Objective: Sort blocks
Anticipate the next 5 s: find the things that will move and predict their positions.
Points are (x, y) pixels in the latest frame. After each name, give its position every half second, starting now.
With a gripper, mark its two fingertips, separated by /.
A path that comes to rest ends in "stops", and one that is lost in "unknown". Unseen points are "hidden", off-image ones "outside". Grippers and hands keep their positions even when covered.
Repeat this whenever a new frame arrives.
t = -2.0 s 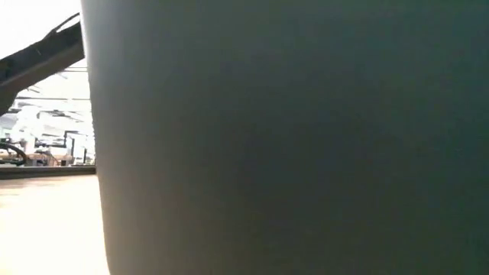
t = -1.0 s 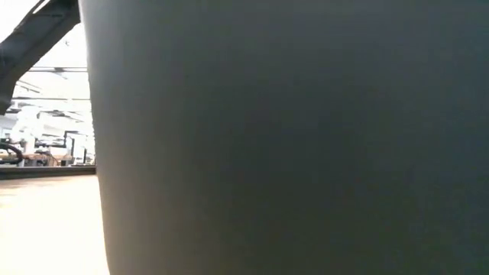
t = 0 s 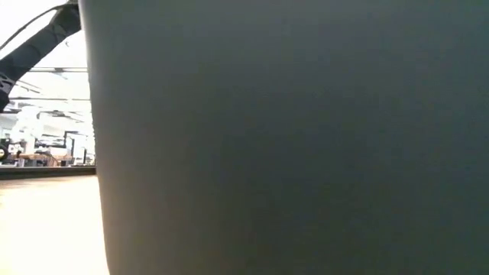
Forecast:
gray-green plastic basket: (313, 126) (313, 126) (313, 126) (313, 126) (313, 126) (313, 126) (313, 126) (313, 126) (313, 126) (341, 126) (342, 128)

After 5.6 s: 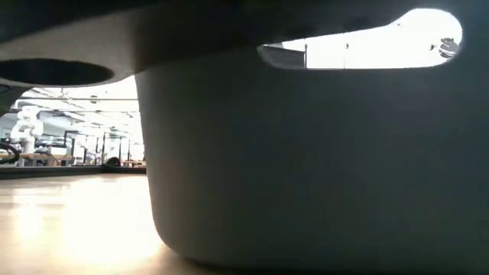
gray-green plastic basket: (332, 131) (314, 128) (296, 124) (296, 124) (295, 123) (292, 123) (290, 123) (290, 125) stops

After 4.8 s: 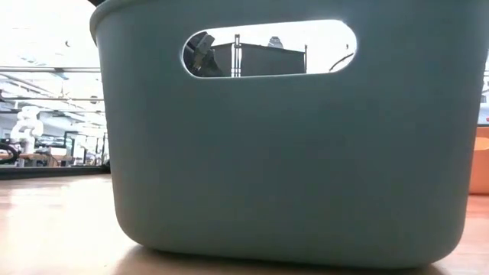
gray-green plastic basket: (290, 128) (290, 128) (290, 128) (290, 128) (290, 128) (290, 128) (291, 129) (299, 130) (307, 131) stops
left gripper: (223, 103)/(237, 101) (223, 103)/(237, 101) (223, 103)/(237, 101) (222, 108)/(237, 106) (220, 118)/(237, 117) (217, 136)/(236, 134) (218, 146)/(237, 144) (239, 150)/(257, 149) (259, 155)/(276, 153) (272, 151)/(289, 149) (277, 144)/(295, 143)
right gripper: outside outside outside outside outside outside outside outside (359, 111)/(378, 111) (351, 124)/(370, 124) (341, 139)/(361, 139)

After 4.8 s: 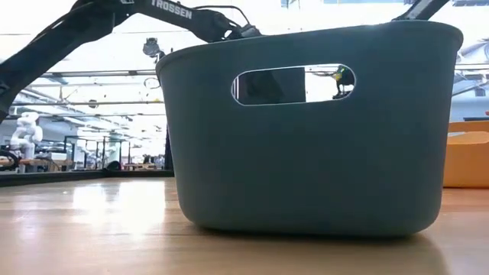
salmon plastic basket: hidden hidden hidden hidden hidden (485, 154) (483, 155) (481, 156) (478, 157) stops
left gripper: (277, 145)/(294, 144) (278, 143)/(296, 141) (280, 141)/(297, 139) (281, 139)/(298, 137) (283, 137)/(300, 136) (282, 138)/(299, 137) (279, 140)/(296, 138) stops
right gripper: (342, 137)/(362, 137) (339, 140)/(358, 140) (335, 143)/(355, 143) (336, 148)/(355, 148) (353, 160)/(371, 160) (349, 164)/(368, 164) (342, 160)/(360, 160) (338, 158)/(358, 158) (342, 159)/(361, 159) (344, 160)/(363, 160) (338, 155)/(357, 155)

